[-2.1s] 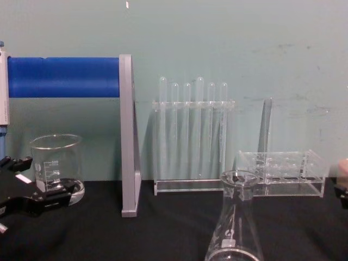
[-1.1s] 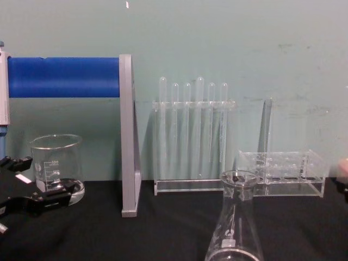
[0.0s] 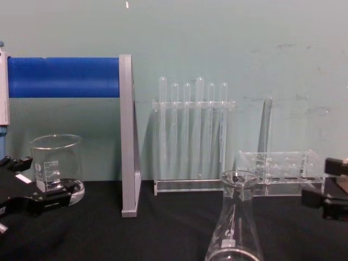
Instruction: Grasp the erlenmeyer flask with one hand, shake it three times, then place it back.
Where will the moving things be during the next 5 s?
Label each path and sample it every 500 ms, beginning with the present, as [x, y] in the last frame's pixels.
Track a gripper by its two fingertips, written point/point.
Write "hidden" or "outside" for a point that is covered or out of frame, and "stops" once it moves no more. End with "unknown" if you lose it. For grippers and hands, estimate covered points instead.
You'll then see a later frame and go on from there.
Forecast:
glass erlenmeyer flask: [235, 235] [235, 235] [235, 235] [235, 235] [235, 235] [235, 235] [235, 235] [235, 235] [235, 235] [239, 221] [246, 197]
right gripper: [304, 197]/[328, 166] [268, 213]/[288, 182] [242, 215]/[263, 185] [229, 214]/[250, 184] [216, 212]/[238, 183] [215, 212]/[237, 183] [215, 211]/[237, 183] [216, 209]/[236, 186] [220, 205]/[235, 190] [226, 185]/[240, 173] [235, 154]/[250, 144]

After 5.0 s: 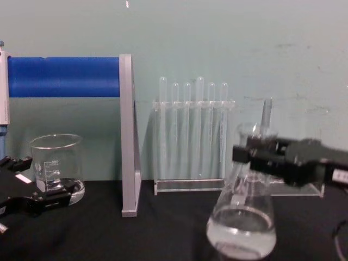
glass erlenmeyer flask: [246, 197] [278, 150] [307, 156] [287, 162] [224, 175] [260, 162] [306, 150] [303, 150] [223, 166] [241, 163] [322, 146]
right gripper: [235, 154]/[250, 144] [269, 102]/[288, 97] [296, 109]/[317, 105] [276, 115]/[297, 109] [212, 126]/[230, 115] [248, 116]/[268, 107] [294, 106]/[315, 100] [294, 105]/[314, 99] [210, 117]/[232, 108] [228, 115]/[249, 107] [313, 102]/[330, 98]

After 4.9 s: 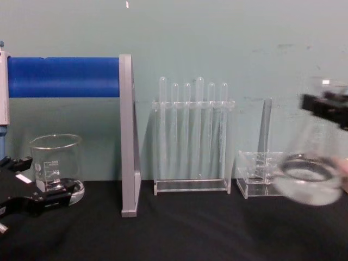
glass erlenmeyer flask: [315, 147] [347, 145] [264, 159] [212, 166] [262, 152] [323, 143] [301, 152] [223, 165] [216, 169] [222, 179] [223, 198]
right gripper: [304, 102]/[326, 98] [347, 102]/[347, 98] [254, 112]/[275, 105] [200, 117]/[220, 108] [226, 109]/[245, 102] outside [297, 106]/[305, 101] [212, 117]/[232, 107] [204, 120]/[223, 110] [209, 132]/[227, 122] [210, 153]/[225, 142]

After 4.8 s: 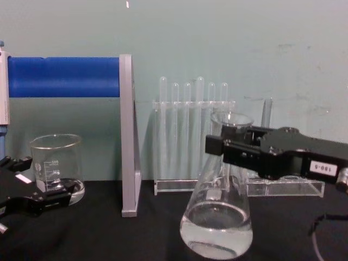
glass erlenmeyer flask: [221, 191] [226, 209] [226, 218] [227, 228] [228, 233] [229, 236] stops
right gripper: [208, 145]/[224, 134] [212, 166]/[226, 154] [212, 179]/[226, 167] [212, 191]/[226, 180] [213, 198]/[227, 187] [213, 203]/[227, 191] [212, 208]/[226, 195] [212, 208]/[226, 195] [212, 208]/[226, 195] [209, 212]/[229, 189] [207, 215]/[231, 185]

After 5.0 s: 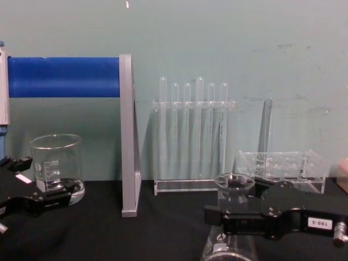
right gripper: [207, 215]/[231, 185] [207, 215]/[231, 185] [222, 221]/[245, 189] [253, 221]/[276, 188] [288, 190]/[318, 169] [302, 172]/[341, 160] [304, 175]/[347, 166] [304, 183]/[347, 173] [304, 191]/[346, 181] [303, 198]/[345, 187] [303, 198]/[345, 187]

